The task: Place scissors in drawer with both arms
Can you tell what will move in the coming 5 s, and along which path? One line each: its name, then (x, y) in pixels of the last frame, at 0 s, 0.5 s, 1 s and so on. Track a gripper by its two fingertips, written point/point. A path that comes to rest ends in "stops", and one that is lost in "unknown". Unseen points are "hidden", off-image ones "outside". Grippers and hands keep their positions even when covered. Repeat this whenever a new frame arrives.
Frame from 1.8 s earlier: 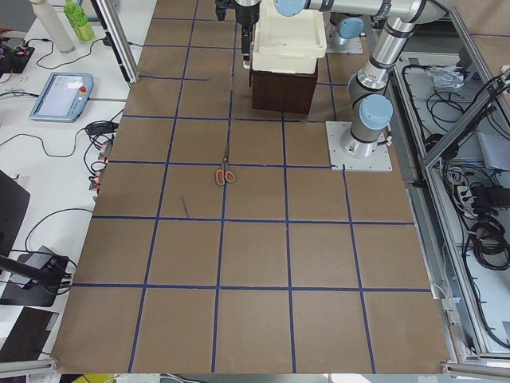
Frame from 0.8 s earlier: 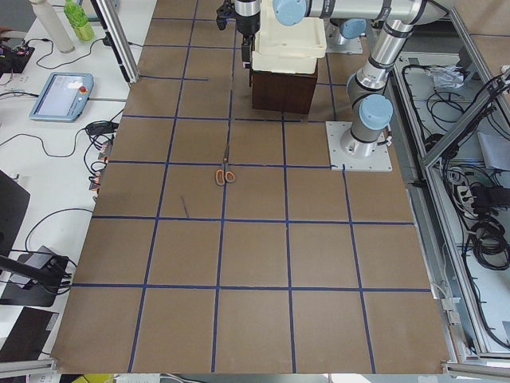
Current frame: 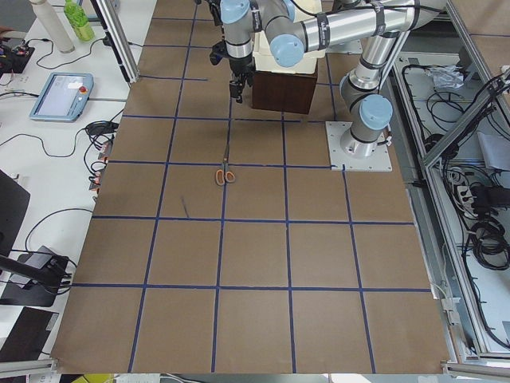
wooden drawer with white handle: (264, 57) (264, 57) (264, 57) (264, 57) (264, 57) (264, 57) (264, 57) (264, 57) (262, 57) (258, 57) (253, 57)
robot's left gripper: (241, 101)/(250, 85) (227, 126)/(242, 112) (222, 142)/(241, 132) (222, 155)/(244, 151) (219, 162)/(241, 161) (218, 163)/(239, 163) (215, 165)/(236, 165) (215, 165)/(234, 165) (218, 166)/(231, 166) stops
robot's right gripper: (224, 34)/(218, 27) (233, 41)/(220, 37) (239, 43)/(224, 42) (245, 45)/(230, 46) (249, 48)/(234, 50) (252, 49)/(236, 52) (252, 50)/(237, 53) (250, 50)/(235, 53) (248, 50)/(232, 52) (242, 51)/(226, 53) (237, 52)/(221, 54)

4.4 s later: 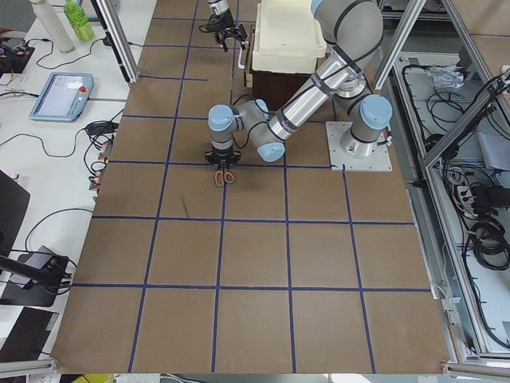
wooden drawer with white handle: (259, 57) (254, 57) (250, 57) (247, 57) (245, 57) stops
robot's right gripper: (243, 51)/(227, 53) (238, 52)/(222, 54) (234, 53)/(219, 54) (232, 54)/(216, 55) (230, 52)/(214, 53) (224, 51)/(209, 52) (223, 51)/(208, 51) (219, 44)/(203, 44) (216, 25)/(202, 24) (229, 1)/outside outside

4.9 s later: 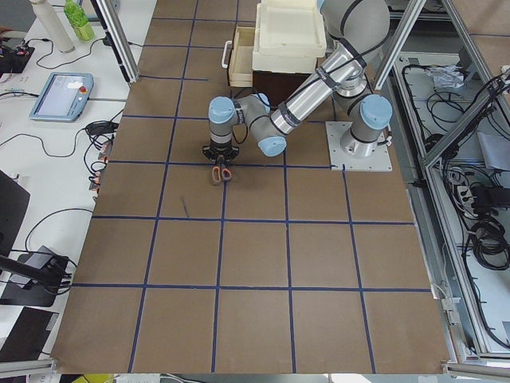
orange-handled scissors: (222, 165) (220, 161) (219, 156) (221, 125) (224, 94) (229, 70) (234, 53) (237, 55) (240, 57) stops
robot's left gripper: (218, 163)/(225, 163) (217, 161)/(225, 161) (216, 157)/(223, 157) (215, 127)/(223, 128) (220, 88)/(228, 88) (223, 59)/(231, 59) (230, 52)/(238, 51) (234, 49)/(242, 48) (237, 49)/(245, 47) (231, 44)/(251, 41) (224, 47)/(245, 44)

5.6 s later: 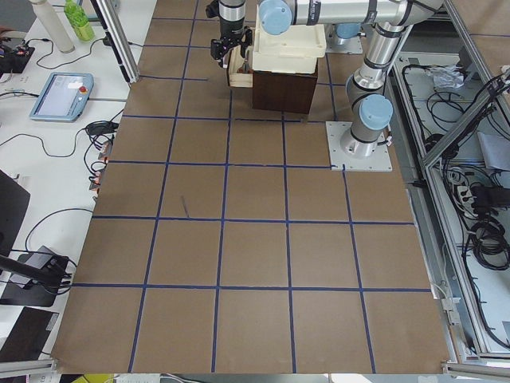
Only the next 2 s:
robot's left gripper: (222, 67)/(242, 58) (237, 65)/(248, 52) (243, 55)/(249, 41) (244, 55)/(247, 41) (242, 59)/(244, 44)

